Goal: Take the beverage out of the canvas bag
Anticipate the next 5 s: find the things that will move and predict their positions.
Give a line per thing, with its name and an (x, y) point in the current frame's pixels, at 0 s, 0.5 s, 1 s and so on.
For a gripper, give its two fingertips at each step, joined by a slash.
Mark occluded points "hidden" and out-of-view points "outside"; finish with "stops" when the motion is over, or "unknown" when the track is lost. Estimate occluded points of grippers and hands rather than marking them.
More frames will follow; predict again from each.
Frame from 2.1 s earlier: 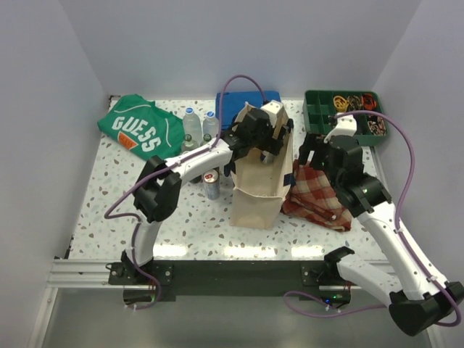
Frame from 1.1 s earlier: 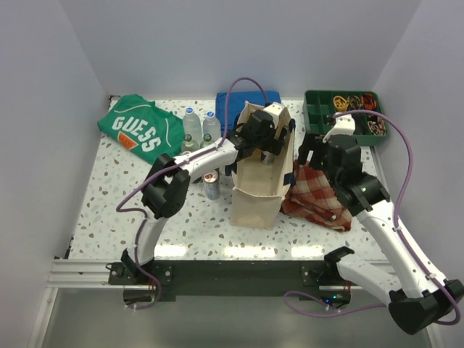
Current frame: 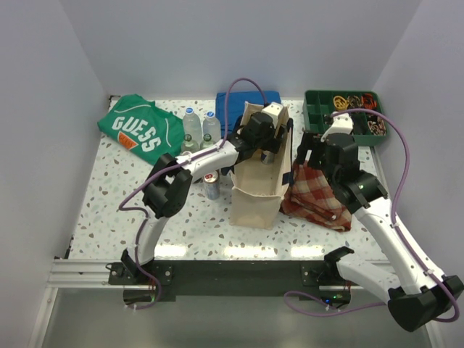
silver beverage can: (268, 154) (268, 154) (266, 155) (261, 157) (259, 156) (260, 153) (261, 149) (259, 145) (253, 141) (243, 133) (225, 133)
robot's left gripper: (262, 135)/(279, 143) (264, 137)/(276, 142) (264, 137)/(276, 143) (259, 141)/(271, 148) (257, 139)/(270, 146) (260, 136)/(272, 143) (262, 131)/(274, 140) (259, 126)/(272, 136) (254, 121)/(267, 131) (238, 110)/(253, 121) (217, 111)/(234, 121)

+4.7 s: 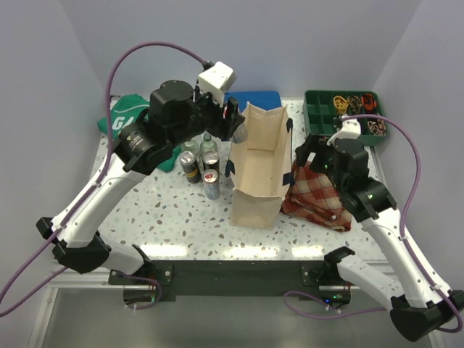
silver beverage can: (237, 128) (218, 136) hidden hidden hidden hidden hidden hidden hidden hidden hidden
robot's left gripper: (229, 106)/(245, 117) (207, 115)/(224, 125) (189, 131)/(206, 138) (180, 148)/(197, 153) (176, 158)/(193, 162) (178, 163)/(195, 167) (180, 169)/(196, 172) (182, 176)/(197, 180) (187, 176)/(202, 178) stops

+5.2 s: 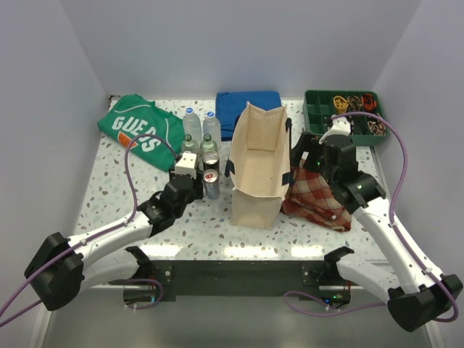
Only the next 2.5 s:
robot's left gripper: (186, 177)/(201, 180) (180, 174)/(204, 177) (177, 161)/(203, 163) (170, 138)/(199, 143) (131, 128)/(159, 125) (124, 131)/(148, 123)
robot's right gripper: (291, 151)/(315, 154) (292, 151)/(315, 154) (292, 151)/(315, 155) (296, 152)/(322, 154) (323, 145)/(351, 152) (321, 150)/(347, 159)

